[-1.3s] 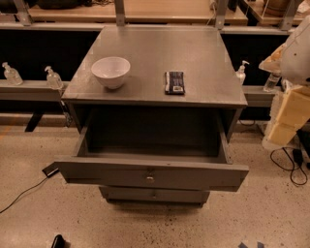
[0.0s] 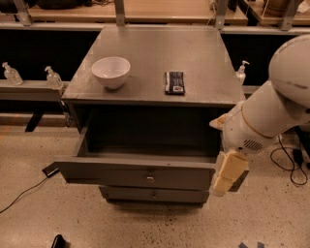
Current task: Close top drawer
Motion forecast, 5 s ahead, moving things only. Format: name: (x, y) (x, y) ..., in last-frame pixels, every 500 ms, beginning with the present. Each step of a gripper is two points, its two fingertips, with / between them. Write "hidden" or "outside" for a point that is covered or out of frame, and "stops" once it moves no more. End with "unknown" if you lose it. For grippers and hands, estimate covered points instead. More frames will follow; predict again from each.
gray top drawer: (152, 151) (152, 151) (152, 151) (152, 151) (152, 151) (152, 151) (152, 151) (152, 151) (153, 144) (153, 142) (153, 138)
robot gripper with tan fingers: (210, 124)/(215, 193) (210, 127)/(213, 188) (206, 139)/(206, 175) (204, 156)/(204, 167) (199, 175)/(199, 180) (192, 197)/(193, 202) (189, 205)/(190, 210) (188, 190)/(188, 195) (184, 179)/(184, 184) (183, 166)/(184, 171) (185, 155)/(185, 160)

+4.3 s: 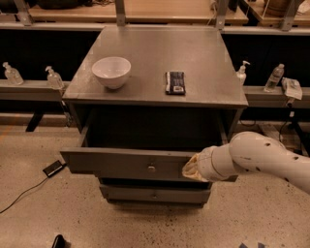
gray top drawer: (153, 143) (153, 139) (153, 137) (153, 137) (153, 137) (153, 137) (153, 134) (153, 132) (153, 131) (153, 130) (153, 128)
robot gripper with tan fingers: (183, 170)/(183, 175) (184, 159)/(185, 164) (180, 159)/(180, 164) (172, 164)/(173, 168) (167, 167)/(167, 171) (167, 163)/(166, 167) (171, 151)/(171, 155) (173, 143)/(173, 147) (173, 142)/(174, 147) (174, 142)/(175, 146) (175, 139)/(175, 143)

